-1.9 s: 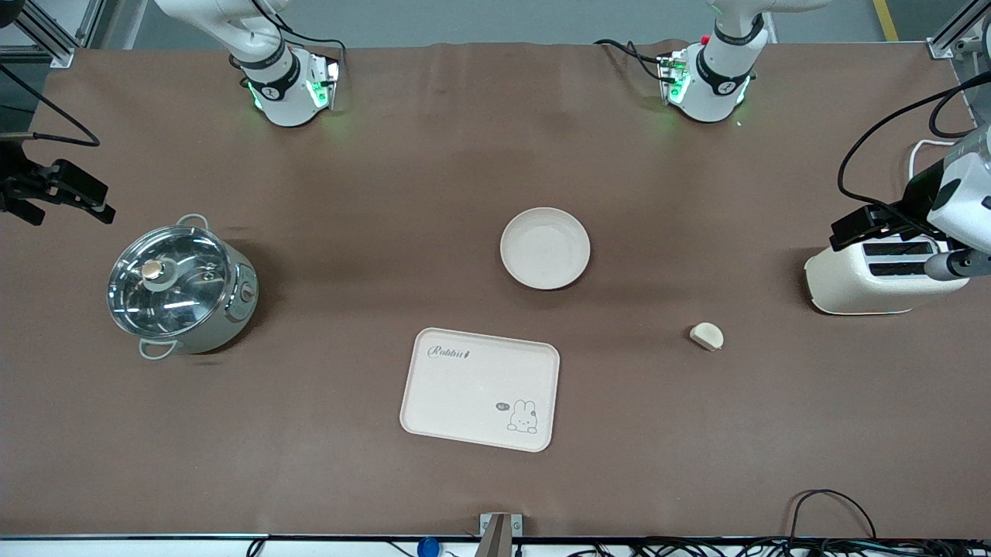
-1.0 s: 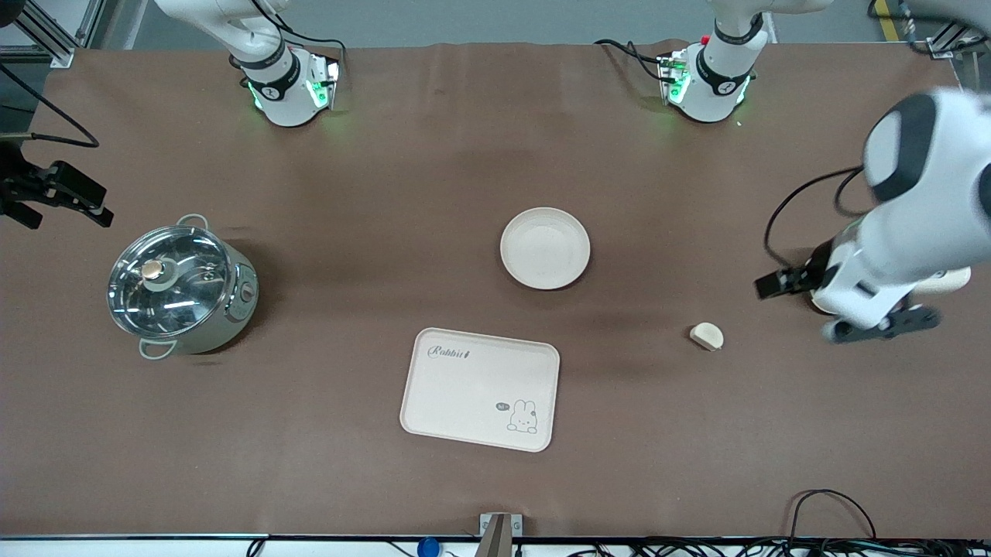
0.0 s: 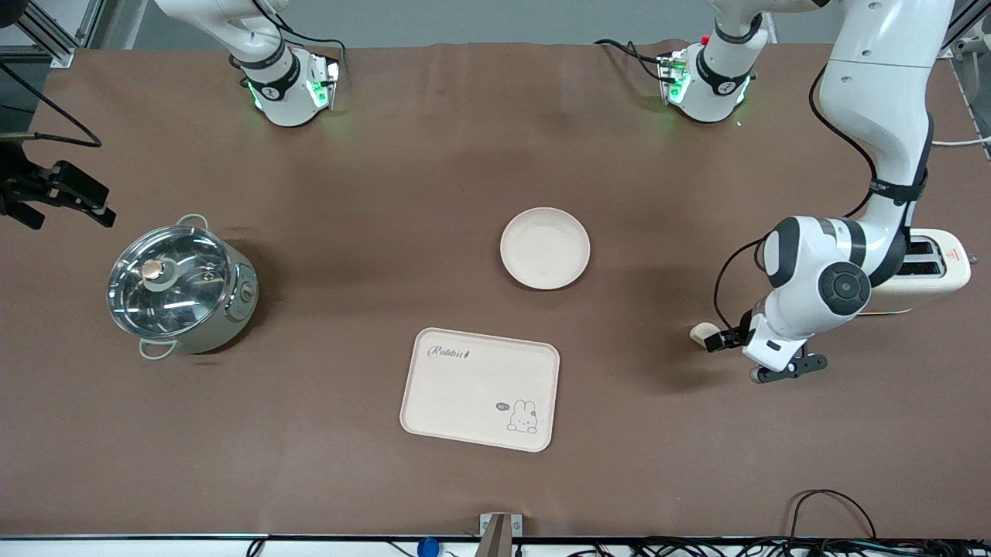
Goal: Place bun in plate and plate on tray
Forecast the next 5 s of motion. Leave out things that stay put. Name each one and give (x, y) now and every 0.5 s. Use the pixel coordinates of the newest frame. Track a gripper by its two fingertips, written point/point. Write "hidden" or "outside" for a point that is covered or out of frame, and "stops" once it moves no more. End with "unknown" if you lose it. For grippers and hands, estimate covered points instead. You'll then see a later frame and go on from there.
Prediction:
robot's left gripper: (711, 348)/(751, 338) (702, 344)/(740, 335) (697, 341)/(733, 333) (695, 340)/(723, 334) (694, 339)/(717, 335) (690, 340)/(711, 336) (662, 332)/(683, 326) (576, 279)/(598, 269) (550, 269)/(570, 259) (531, 250)/(549, 240) (530, 250)/(553, 237)

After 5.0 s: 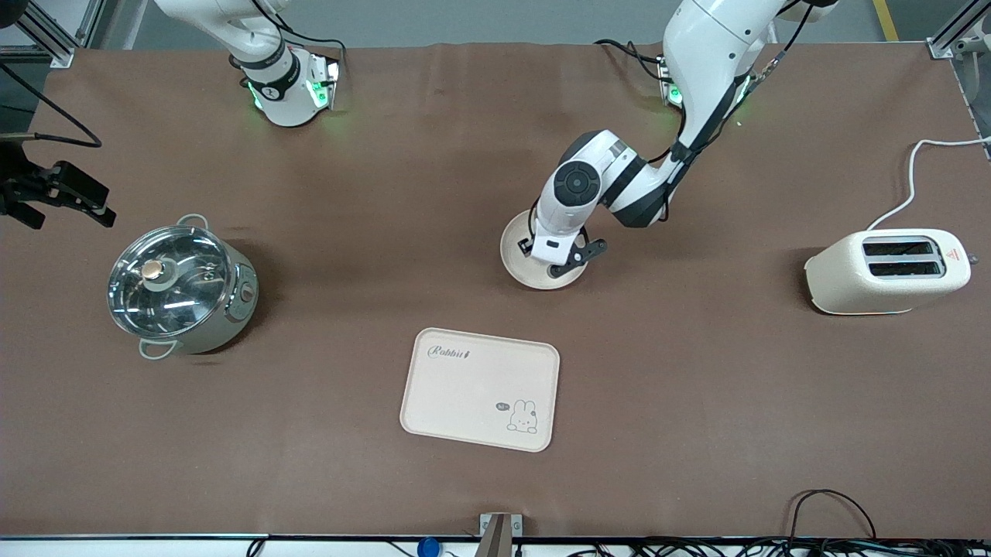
small white bun: hidden hidden (540, 244) (540, 244) (540, 244) (540, 244) (540, 244) (538, 248) (528, 283) (490, 365) (485, 388)
round cream plate: (545, 248) (545, 248) (545, 248) (545, 248) (545, 248) (545, 248) (545, 247) (543, 250) (532, 286) (494, 368) (490, 391)
robot's left gripper: (530, 250)/(553, 238) (542, 259)/(575, 237) (589, 263)/(632, 247) (697, 308)/(747, 293) (816, 287)/(876, 277) (841, 243)/(906, 230) stops
robot's right gripper: (44, 223)/(110, 221) (44, 223)/(110, 221) (49, 224)/(115, 221) (166, 249)/(223, 238) (372, 284)/(416, 284) (467, 263)/(495, 262) (488, 245)/(509, 243) (504, 242)/(506, 242) (492, 279)/(494, 279) (447, 368)/(449, 368) (436, 382)/(449, 386)

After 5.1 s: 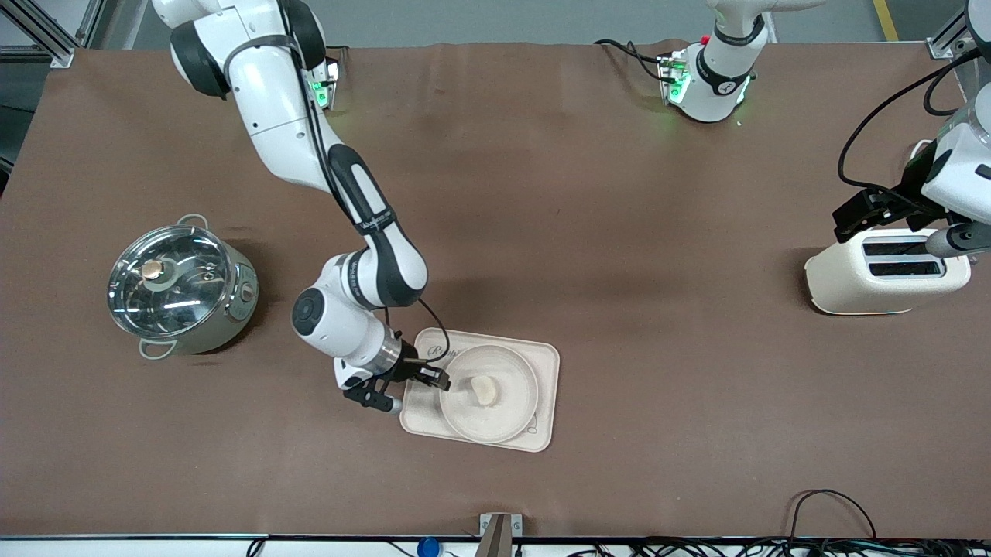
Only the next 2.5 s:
robot's right gripper: (431, 383)/(447, 388) (336, 396)/(378, 401) (188, 359)/(238, 364) (107, 274)/(164, 275) (82, 181)/(142, 182) (57, 186)/(122, 188)

